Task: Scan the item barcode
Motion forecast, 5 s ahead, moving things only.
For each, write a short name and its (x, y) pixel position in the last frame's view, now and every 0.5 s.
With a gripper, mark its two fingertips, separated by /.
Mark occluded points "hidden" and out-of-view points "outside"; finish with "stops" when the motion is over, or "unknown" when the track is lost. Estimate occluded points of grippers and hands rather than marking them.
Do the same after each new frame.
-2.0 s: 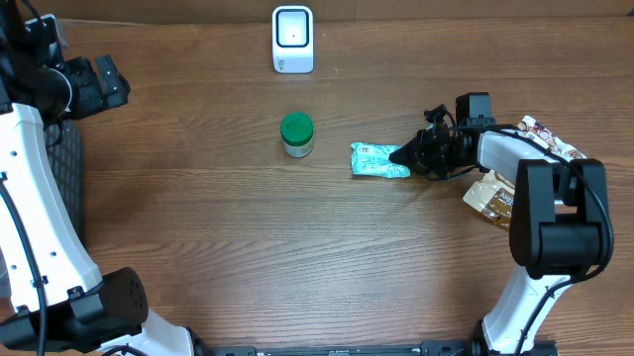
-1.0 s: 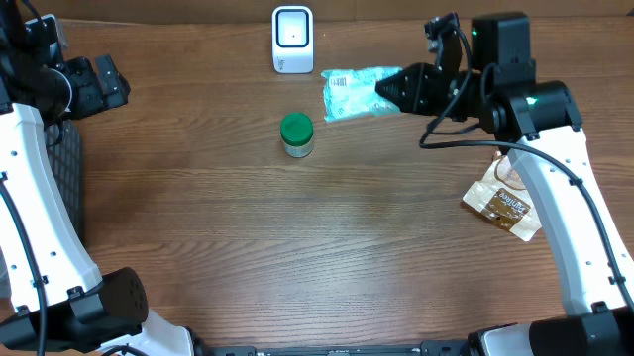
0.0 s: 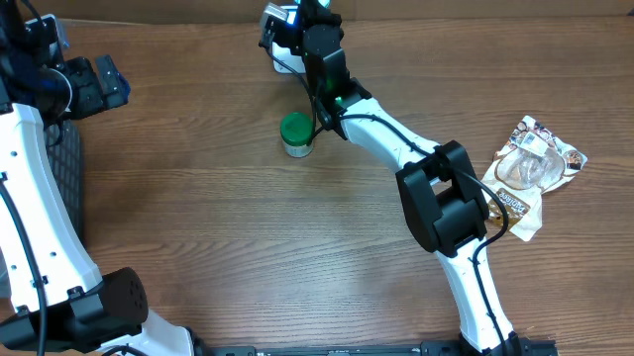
teal wipes packet: (308, 3) (302, 6) (272, 9) (328, 50) (435, 113) (482, 149) (467, 149) stops
robot's right gripper: outside (300, 4)/(300, 4) (295, 2)/(295, 2) (317, 54)/(318, 54) (485, 120)/(485, 120) (494, 132)/(536, 156) (406, 82)/(455, 89) (282, 127)/(326, 111) (274, 133)/(315, 118) (283, 135)/(309, 125) (288, 139)/(309, 124)

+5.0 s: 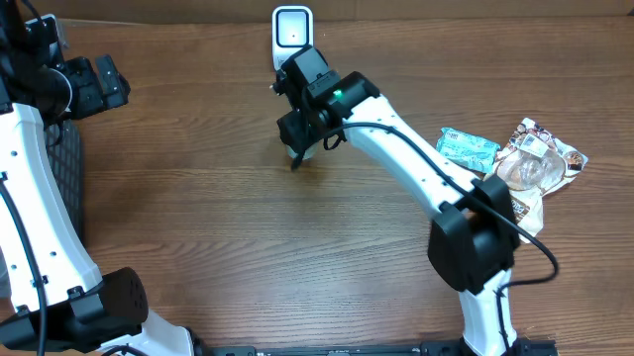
jar with green lid: (300, 137) (302, 165) (293, 182) (297, 182) (297, 181) (297, 181) (298, 182) (304, 176) (281, 195) (274, 199) (274, 199)
robot's right gripper: (288, 139)/(309, 124) (297, 175)/(297, 148) (292, 190)/(288, 164) (299, 196)/(299, 156) (272, 162)/(305, 144) (277, 160)/(319, 169) (285, 173)/(312, 175) (288, 182)/(304, 158) (277, 209)/(268, 176) (253, 197)/(264, 156) (254, 186)/(295, 186)

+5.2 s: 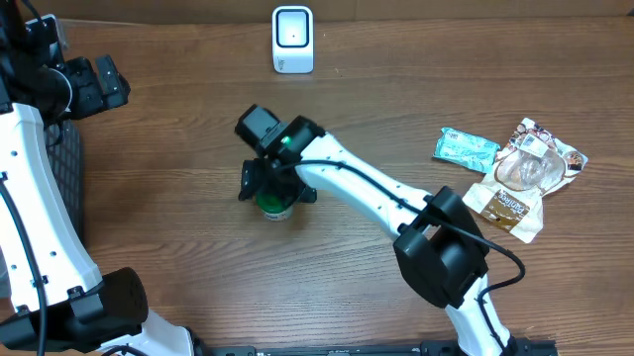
jar with green lid: (274, 199) (290, 192) (300, 187) hidden (295, 189) (296, 189) (296, 186) (301, 119) (302, 80) (307, 41) hidden
robot's right gripper: (252, 195)/(294, 196) (267, 195)/(294, 189) (294, 197)/(300, 171) (290, 211)/(292, 168) (269, 182)/(303, 149) (282, 194)/(308, 174) (282, 194)/(303, 179) (296, 87)/(307, 87) (310, 72)/(316, 74) (283, 69)/(307, 65) outside

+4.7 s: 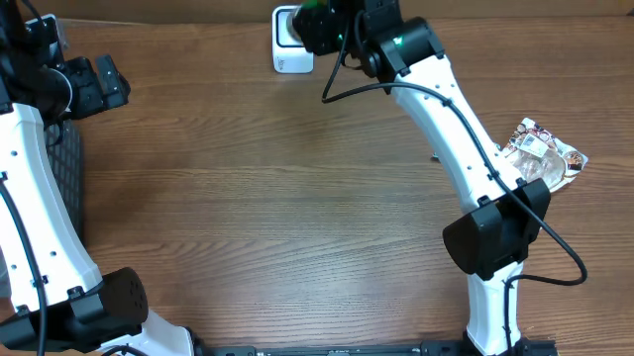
jar with green lid: (310, 22) hidden (296, 4) (295, 4) (324, 60) (361, 130) (387, 138) (410, 130) (424, 126) stops
robot's right gripper: (300, 20)/(329, 12) (286, 6)/outside (289, 15)/outside (287, 14)/outside (232, 92)/(247, 70) (338, 145)/(362, 132) (424, 114)/(451, 120) (415, 111)/(441, 118) (412, 101)/(456, 114) (494, 21)/(559, 50) (498, 26)/(564, 55)

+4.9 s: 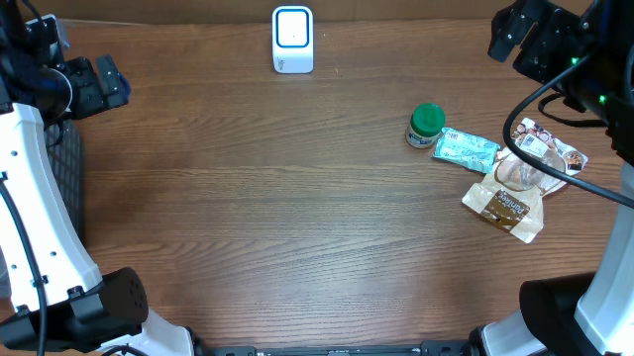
robot's left gripper: (64, 112)/(122, 90) (64, 112)/(122, 90) (64, 113)/(122, 90) (64, 113)/(122, 90) (64, 113)/(122, 90) (64, 112)/(122, 90) (66, 112)/(124, 90) (105, 140)/(171, 129) (132, 158)/(195, 156) (159, 200)/(215, 204) (162, 206)/(217, 211)
robot's right gripper: (498, 25)/(564, 54) (491, 11)/(552, 42) (500, 78)/(551, 103) (478, 171)/(518, 182) (465, 191)/(505, 201) (456, 194)/(495, 199) stops

